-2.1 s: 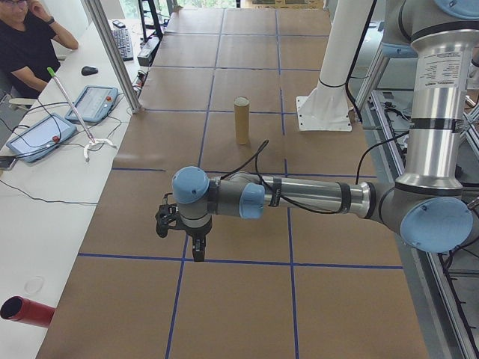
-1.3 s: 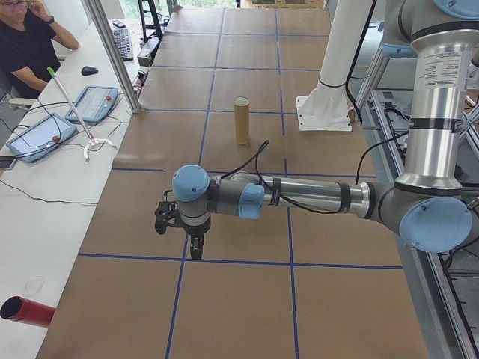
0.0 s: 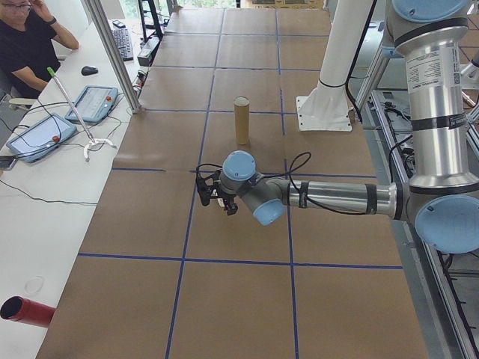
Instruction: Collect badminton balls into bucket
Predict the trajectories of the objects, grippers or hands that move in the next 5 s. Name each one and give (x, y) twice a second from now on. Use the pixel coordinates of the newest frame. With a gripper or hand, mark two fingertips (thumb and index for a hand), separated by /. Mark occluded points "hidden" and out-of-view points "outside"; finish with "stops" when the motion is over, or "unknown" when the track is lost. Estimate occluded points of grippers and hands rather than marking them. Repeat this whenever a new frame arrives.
white shuttlecock: (223, 201) hidden hidden hidden hidden hidden hidden hidden (229, 107) (227, 94) (230, 89)
black robot gripper: (231, 214)/(228, 204) (232, 211)/(229, 201) (232, 208)/(230, 199) (233, 204)/(231, 196) (233, 204)/(231, 196) (233, 202)/(232, 196) (233, 191)/(233, 187) (231, 145)/(232, 141) (229, 105)/(231, 102) (227, 93)/(228, 89) (229, 88)/(231, 84)
human hand on the right: (31, 7)/(29, 2) (32, 7)/(30, 2) (32, 7)/(30, 2) (33, 7)/(31, 2) (33, 7)/(31, 2) (33, 7)/(31, 2) (34, 7)/(31, 2) (37, 9)/(37, 4) (42, 14)/(42, 9) (49, 25)/(44, 25) (52, 39)/(45, 42)

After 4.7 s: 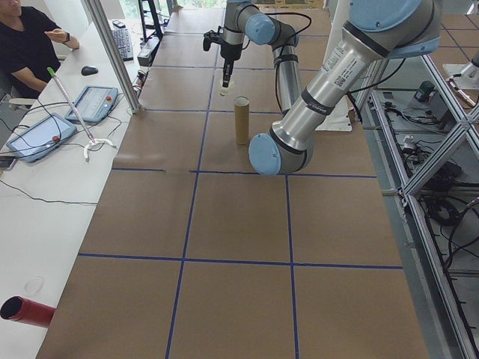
white shuttlecock: (226, 88) (233, 89) (239, 89) (243, 91) (244, 92) (243, 95) (242, 98) stops
black robot gripper: (225, 87)/(227, 84) (232, 88)/(234, 85) (240, 90)/(241, 86) (244, 91)/(246, 87) (244, 93)/(247, 88) (228, 100)/(235, 93) (213, 107)/(223, 98) (197, 116)/(211, 106) (184, 187)/(194, 183) (179, 245)/(186, 244) (189, 280)/(196, 278)
human hand on the right: (52, 31)/(44, 33) (51, 46)/(46, 50) (49, 62)/(48, 68) (48, 70)/(49, 76) (48, 70)/(49, 76) (48, 70)/(49, 76) (48, 70)/(49, 76) (48, 70)/(49, 76) (47, 70)/(49, 76) (62, 61)/(66, 65) (106, 34)/(113, 37)

